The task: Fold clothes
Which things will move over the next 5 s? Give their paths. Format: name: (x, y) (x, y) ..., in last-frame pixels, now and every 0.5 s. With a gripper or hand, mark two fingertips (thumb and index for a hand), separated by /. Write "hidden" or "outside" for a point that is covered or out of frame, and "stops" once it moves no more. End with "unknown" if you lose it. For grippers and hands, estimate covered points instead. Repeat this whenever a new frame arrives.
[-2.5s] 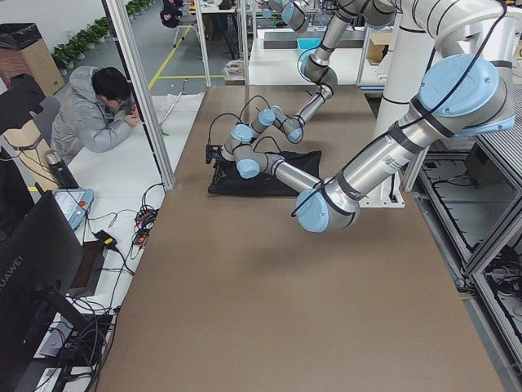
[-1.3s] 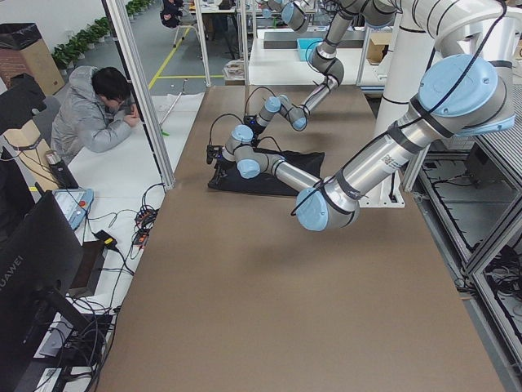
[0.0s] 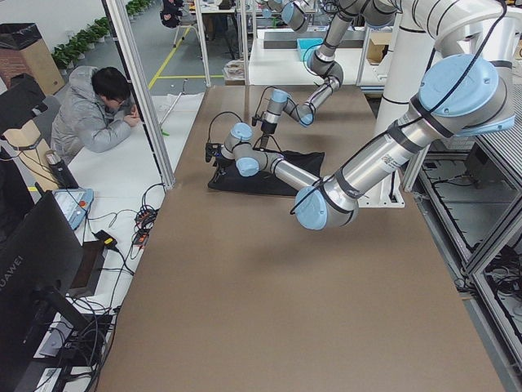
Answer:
right gripper: (260, 150)/(263, 151) (270, 151)/(272, 152) (274, 150)/(277, 151) (281, 151)/(284, 152) (288, 154)/(291, 155) (293, 156)/(296, 157) (297, 156)/(300, 156) (301, 152)/(304, 153) (306, 151)/(309, 152) (312, 155)/(316, 156) (313, 160)/(316, 161)
human hand on the left: (135, 115)/(139, 118) (135, 115)/(139, 118) (135, 115)/(139, 118) (135, 115)/(139, 118) (135, 115)/(139, 118) (135, 114)/(139, 118) (133, 113)/(137, 116) (131, 113)/(135, 116) (130, 113)/(134, 115) (130, 112)/(133, 114) (129, 111)/(132, 110)

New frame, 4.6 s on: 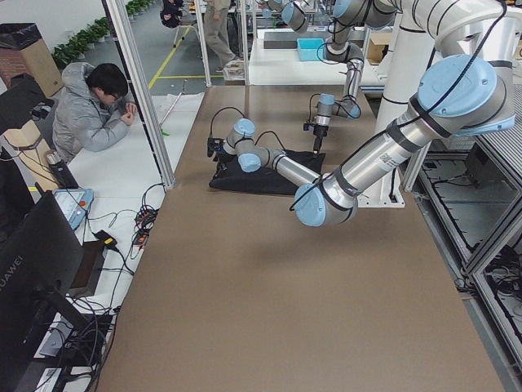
left gripper: (223, 171)/(225, 166) (223, 171)/(225, 166) (223, 171)/(225, 166) (223, 171)/(225, 166) (223, 171)/(225, 166) (239, 175)/(241, 169) (263, 179)/(264, 173) (286, 183)/(287, 177) (298, 189)/(299, 182) (304, 196)/(304, 189) (310, 203)/(310, 196)
right gripper: (314, 156)/(317, 157) (312, 161)/(315, 162) (311, 166)/(313, 167) (310, 166)/(313, 167) (309, 165)/(312, 166) (309, 163)/(311, 163) (308, 160)/(310, 160) (307, 156)/(309, 157) stops

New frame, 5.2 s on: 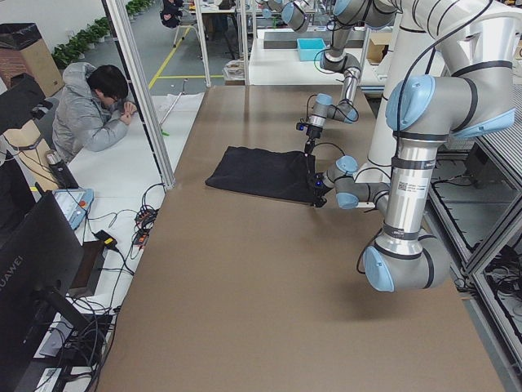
black garment: (264, 174) (264, 174) (264, 174) (265, 174) (268, 172) (277, 171) (281, 170) (275, 170) (271, 169) (268, 169) (266, 170)
left gripper: (313, 207)/(312, 199) (314, 204)/(314, 198) (315, 201)/(315, 197) (316, 197)/(316, 194) (317, 184)/(317, 181) (319, 175)/(319, 173) (312, 168)/(312, 165) (287, 160)/(288, 158) (269, 157)/(270, 155) (263, 161)/(264, 158) (257, 164)/(258, 162)
right gripper: (306, 155)/(308, 156) (306, 155)/(308, 156) (306, 155)/(308, 156) (307, 155)/(310, 155) (316, 150)/(318, 151) (323, 144)/(325, 145) (322, 139)/(325, 139) (303, 135)/(305, 135) (288, 133)/(291, 134) (280, 135)/(283, 136) (273, 137)/(275, 139)

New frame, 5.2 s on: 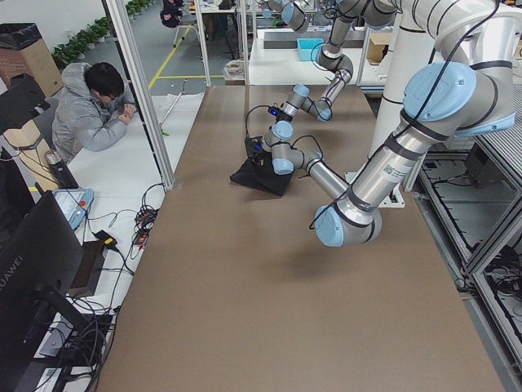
left gripper: (254, 166)/(255, 163) (253, 171)/(255, 168) (250, 174)/(252, 170) (245, 178)/(247, 173) stops
right gripper: (269, 138)/(272, 140) (266, 139)/(269, 140) (268, 138)/(271, 139) (274, 143)/(277, 145) (266, 145)/(268, 146) (256, 146)/(258, 148) (248, 147)/(251, 149) (245, 149)/(248, 150) (244, 149)/(247, 150) (244, 147)/(247, 148) (245, 145)/(247, 146)

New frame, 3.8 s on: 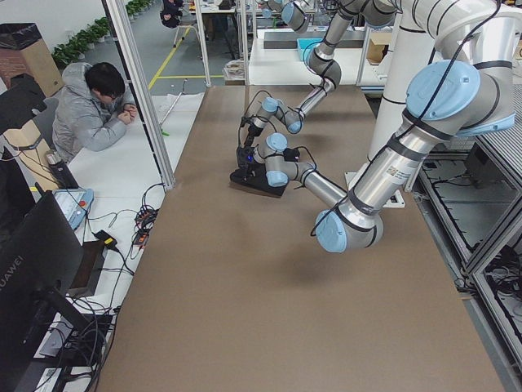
right gripper: (244, 149)/(247, 151) (244, 148)/(247, 149) (245, 146)/(247, 147) (245, 145)/(248, 146) (247, 146)/(249, 147) (248, 147)/(250, 149) (248, 149)/(250, 151) (248, 150)/(250, 152) (249, 148)/(251, 150) (249, 142)/(252, 143) (249, 136)/(253, 137)

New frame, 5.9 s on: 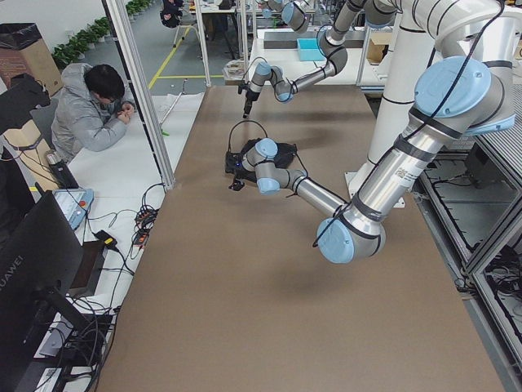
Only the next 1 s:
left gripper: (235, 190)/(230, 187) (228, 247)/(222, 244) (223, 298)/(214, 296)
right gripper: (243, 117)/(247, 118) (254, 100)/(258, 100) (263, 85)/(268, 83)

